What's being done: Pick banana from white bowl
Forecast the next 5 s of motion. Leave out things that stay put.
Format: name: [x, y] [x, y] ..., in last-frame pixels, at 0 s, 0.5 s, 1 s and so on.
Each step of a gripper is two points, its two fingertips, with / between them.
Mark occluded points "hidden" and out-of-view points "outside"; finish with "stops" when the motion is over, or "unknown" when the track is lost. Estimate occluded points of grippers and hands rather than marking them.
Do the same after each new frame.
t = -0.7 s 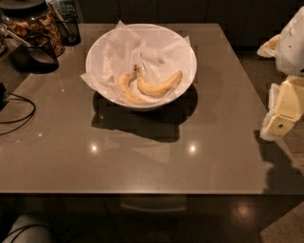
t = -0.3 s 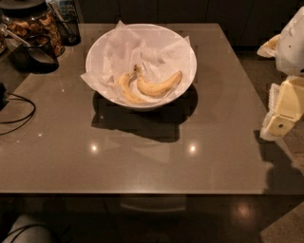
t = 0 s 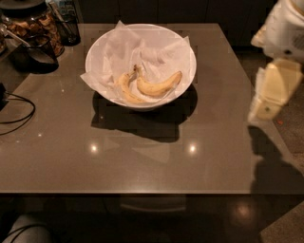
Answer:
robot gripper: [255, 121]/[253, 43] [216, 91]/[219, 23] [196, 81]/[200, 19] [184, 84]/[190, 25] [176, 87]/[180, 32] [171, 87]/[174, 35] [167, 84]/[170, 37] [164, 82]/[167, 38] [159, 84]/[162, 43] [155, 87]/[158, 50] [152, 92]/[155, 56]

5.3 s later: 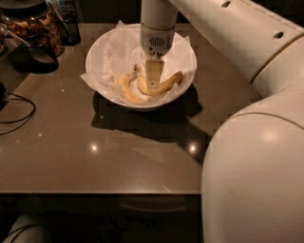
large yellow banana: [158, 84] [158, 84] [158, 84] [158, 84] [158, 84] [157, 85] [155, 84] [157, 79] [160, 72] [161, 66] [164, 61]
robot gripper: [152, 94]/[155, 59] [151, 97]/[154, 63] [150, 100]/[152, 67] [150, 101]/[152, 70] [150, 99]/[152, 75] [150, 97]/[152, 81] [150, 95]/[152, 84] [155, 91]/[157, 80] [161, 85]/[162, 75] [163, 82]/[164, 70] [167, 77]/[168, 66]

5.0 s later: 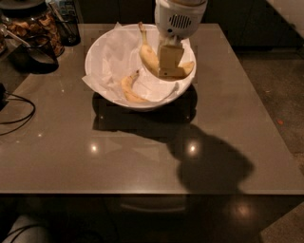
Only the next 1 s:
large yellow banana: [164, 61] [167, 62] [172, 65]
robot gripper: [167, 77]/[168, 66] [170, 81]/[171, 69] [175, 84]/[176, 72]

